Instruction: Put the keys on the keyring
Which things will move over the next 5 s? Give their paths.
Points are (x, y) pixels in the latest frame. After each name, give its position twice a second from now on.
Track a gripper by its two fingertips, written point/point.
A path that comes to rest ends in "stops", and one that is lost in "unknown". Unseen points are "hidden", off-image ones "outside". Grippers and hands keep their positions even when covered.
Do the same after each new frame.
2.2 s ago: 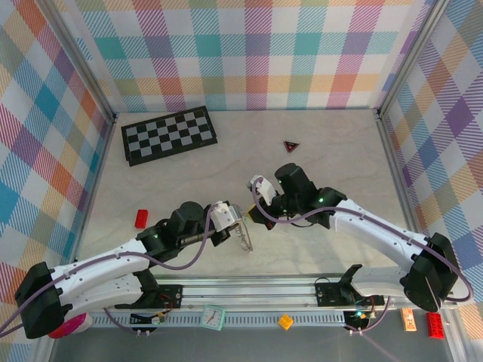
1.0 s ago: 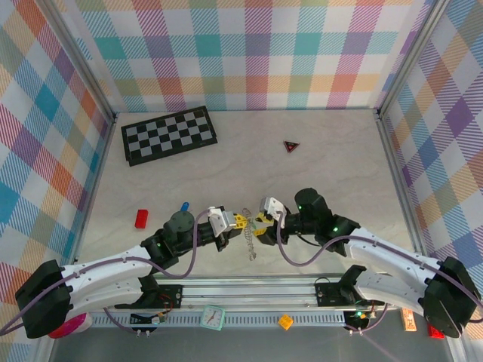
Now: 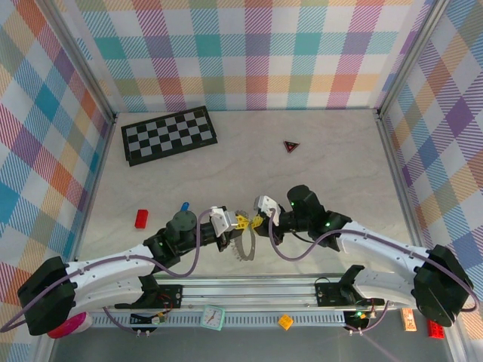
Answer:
robot's right gripper: (250, 227)/(250, 227) (256, 227)/(259, 214) (254, 227)/(256, 219) (253, 228)/(254, 223) (253, 232)/(254, 226) (253, 229)/(253, 229) (252, 221)/(252, 221) (253, 222)/(253, 219) (257, 225)/(259, 216) (252, 224)/(253, 217) (252, 224)/(252, 223)

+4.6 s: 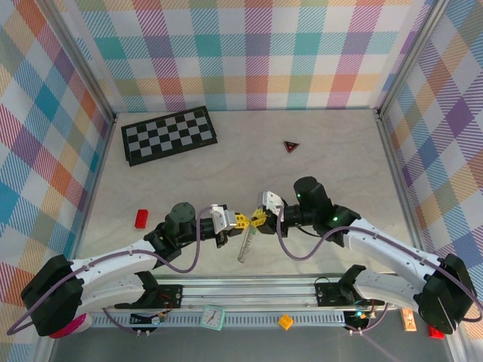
robot's right gripper: (252, 224)/(252, 219) (254, 224)/(254, 224) (252, 221)/(252, 221) (250, 225)/(250, 225) (250, 228)/(251, 217) (259, 231)/(261, 221) (254, 230)/(257, 220) (250, 227)/(252, 220) (252, 226)/(252, 226) (255, 227)/(257, 219) (252, 223)/(253, 217)

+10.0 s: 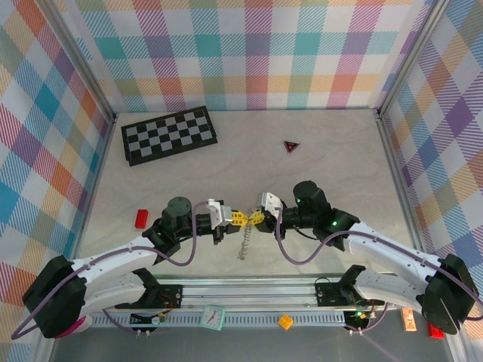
robot's right gripper: (249, 222)/(249, 222) (252, 224)/(252, 224) (252, 222)/(252, 222) (254, 224)/(255, 217) (254, 227)/(255, 219) (251, 226)/(252, 221) (252, 224)/(252, 224) (252, 224)/(252, 224) (252, 225)/(252, 225) (255, 231)/(256, 222) (251, 234)/(252, 225)

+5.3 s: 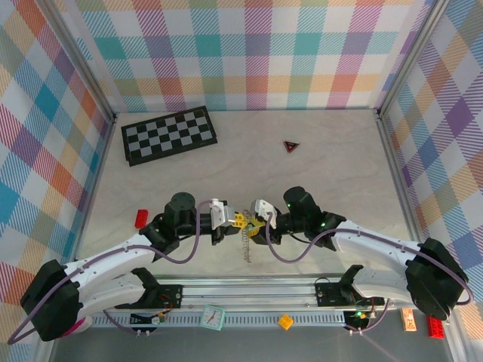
large metal keyring with small rings: (246, 236) (244, 234) (245, 235) (244, 238) (252, 239) (249, 225) (227, 211) (230, 216) (241, 225) (249, 229) (252, 228)
robot's left gripper: (247, 223)/(247, 223) (247, 221)/(247, 221) (245, 223)/(245, 223) (244, 225)/(244, 225) (243, 219)/(245, 226) (221, 203)/(226, 209) (186, 186)/(193, 190) stops
robot's right gripper: (247, 235)/(248, 226) (245, 231)/(245, 229) (249, 230)/(249, 230) (252, 226)/(252, 226) (256, 225)/(256, 225) (252, 216)/(252, 216) (227, 201)/(227, 201) (240, 200)/(240, 200) (268, 215)/(268, 215) (287, 225)/(287, 225) (290, 231)/(291, 221)

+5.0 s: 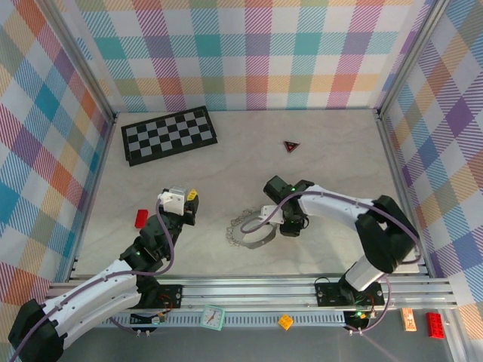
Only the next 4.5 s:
robot's left gripper: (182, 187)/(192, 190) (179, 187)/(195, 190) (203, 190)/(216, 191) (219, 183)/(232, 183) stops
robot's right gripper: (290, 231)/(290, 221) (271, 203)/(280, 198) (275, 201)/(282, 200) (272, 208)/(277, 208) (270, 207)/(275, 207) (271, 208)/(274, 208) (270, 203)/(274, 203) (270, 206)/(273, 207) stops

